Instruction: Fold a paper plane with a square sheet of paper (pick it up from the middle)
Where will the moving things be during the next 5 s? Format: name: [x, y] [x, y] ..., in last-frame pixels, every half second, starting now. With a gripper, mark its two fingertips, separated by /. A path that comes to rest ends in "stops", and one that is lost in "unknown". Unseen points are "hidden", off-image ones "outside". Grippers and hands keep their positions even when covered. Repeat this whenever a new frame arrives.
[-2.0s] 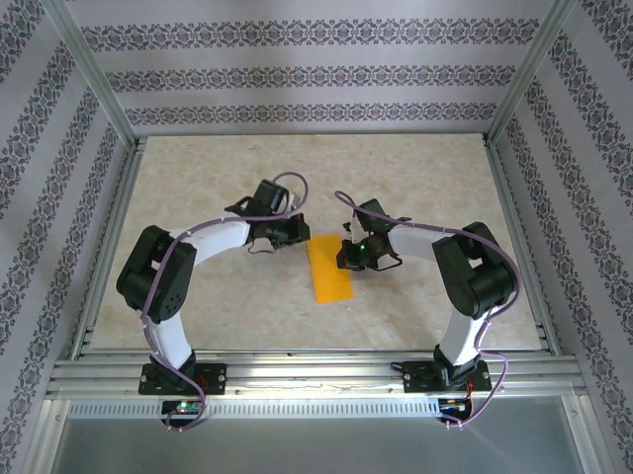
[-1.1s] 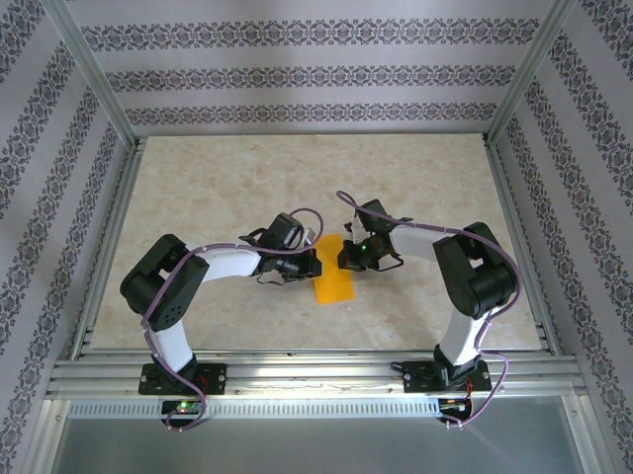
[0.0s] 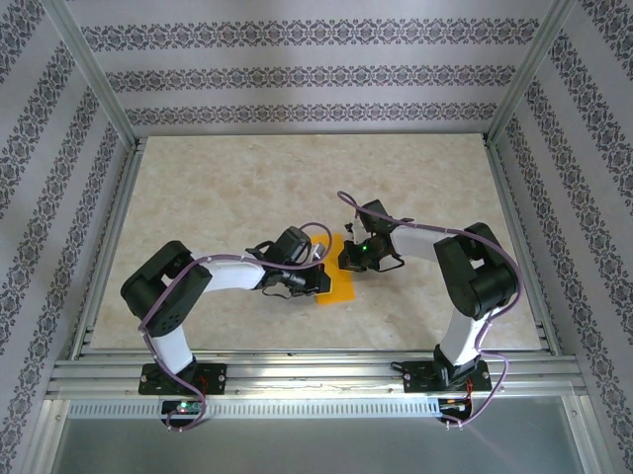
robot's left gripper: [331, 290]/[331, 290] [321, 302]/[321, 302] [331, 270]/[331, 270] [322, 276]/[322, 276] [320, 277]/[320, 277] [329, 268]/[329, 268] [325, 264]/[325, 264] [319, 255]/[319, 255] [320, 251]/[320, 251] [318, 245]/[318, 245] [316, 244]/[316, 244]

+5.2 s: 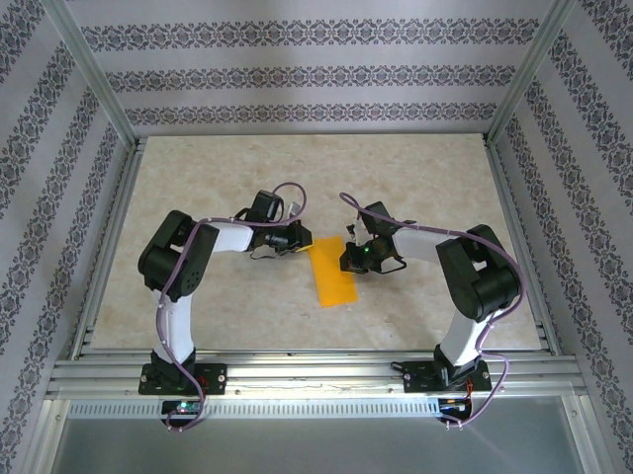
robot's left gripper: [312, 243]/[313, 242] [320, 248]/[321, 247] [319, 253]/[319, 252] [306, 235]/[307, 235] [318, 235]/[319, 234] [319, 247]/[320, 247] [305, 238]/[306, 237] [330, 269]/[332, 268] [328, 303]/[330, 302] [320, 304]/[321, 304] [327, 249]/[328, 249]
robot's right gripper: [342, 270]/[342, 270] [342, 270]/[342, 270] [343, 271]/[343, 271] [343, 270]/[343, 270] [344, 271]/[344, 271] [345, 272]/[345, 272] [345, 272]/[345, 272] [345, 272]/[345, 272] [346, 272]/[346, 272] [345, 273]/[345, 273] [346, 254]/[351, 256]

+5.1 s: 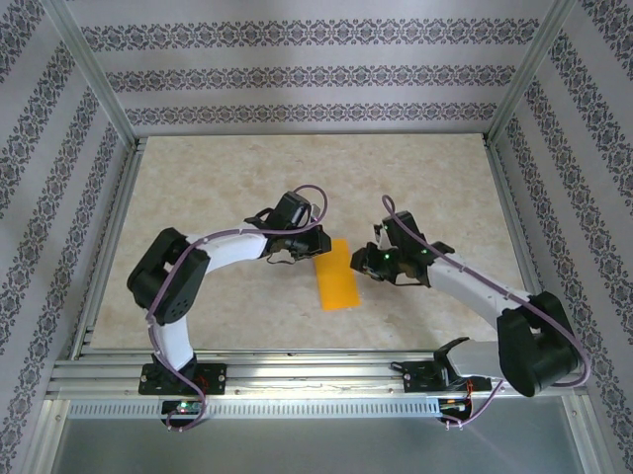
robot's left gripper: [328, 249]/[330, 248] [325, 250]/[326, 249] [323, 251]/[325, 251] [325, 249]/[326, 248] [330, 245]/[331, 244] [331, 238]/[336, 237] [325, 229]/[335, 230] [326, 265]/[337, 275] [341, 283]/[350, 301] [345, 289]/[354, 310] [347, 285]/[355, 303]
robot's right gripper: [351, 265]/[356, 268] [357, 285]/[363, 290] [354, 291]/[363, 298] [345, 287]/[353, 294] [343, 276]/[350, 283] [343, 268]/[346, 272] stops

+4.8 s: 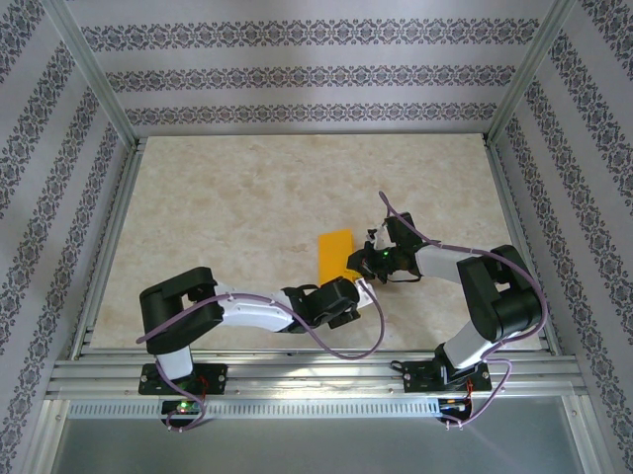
robot's left gripper: [345, 287]/[354, 306] [347, 284]/[354, 298] [347, 287]/[350, 292] [348, 280]/[348, 280] [348, 282]/[348, 282] [348, 283]/[348, 283] [343, 281]/[343, 281] [339, 274]/[339, 274] [335, 273]/[335, 273] stops
robot's right gripper: [344, 268]/[345, 269] [344, 268]/[345, 270] [345, 266]/[347, 268] [356, 260]/[363, 266] [367, 279]/[368, 280] [354, 290]/[354, 290] [359, 292]/[359, 292] stops

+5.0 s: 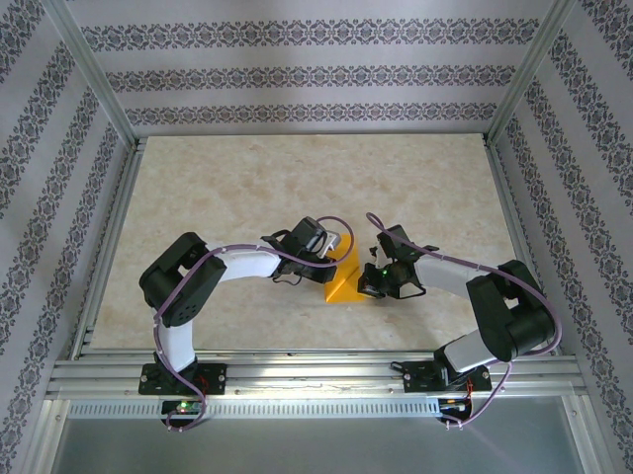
robot's right gripper: [360, 292]/[360, 292] [360, 292]/[360, 292] [360, 292]/[360, 292] [360, 292]/[360, 292] [354, 281]/[356, 281] [336, 271]/[336, 271] [337, 276]/[337, 276] [342, 277]/[342, 277] [349, 273]/[349, 273] [348, 259]/[348, 259] [353, 268]/[353, 268]

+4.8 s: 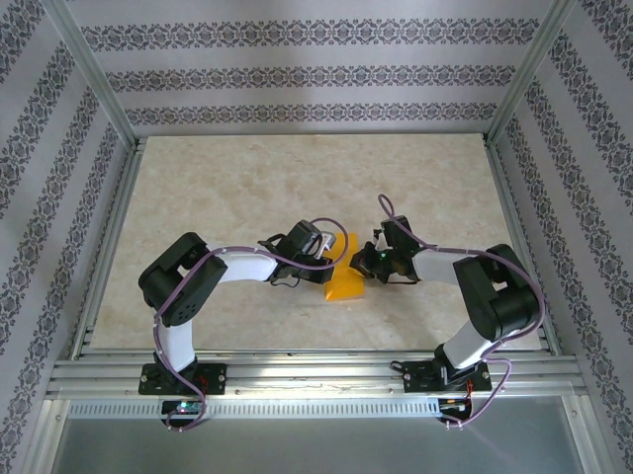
robot's left gripper: [330, 273]/[330, 273] [330, 274]/[330, 274] [330, 274]/[330, 274] [328, 273]/[332, 274] [336, 263]/[338, 263] [352, 283]/[353, 283] [348, 287]/[349, 287] [341, 294]/[342, 294] [328, 304]/[329, 304] [337, 286]/[337, 286] [336, 290]/[336, 290]

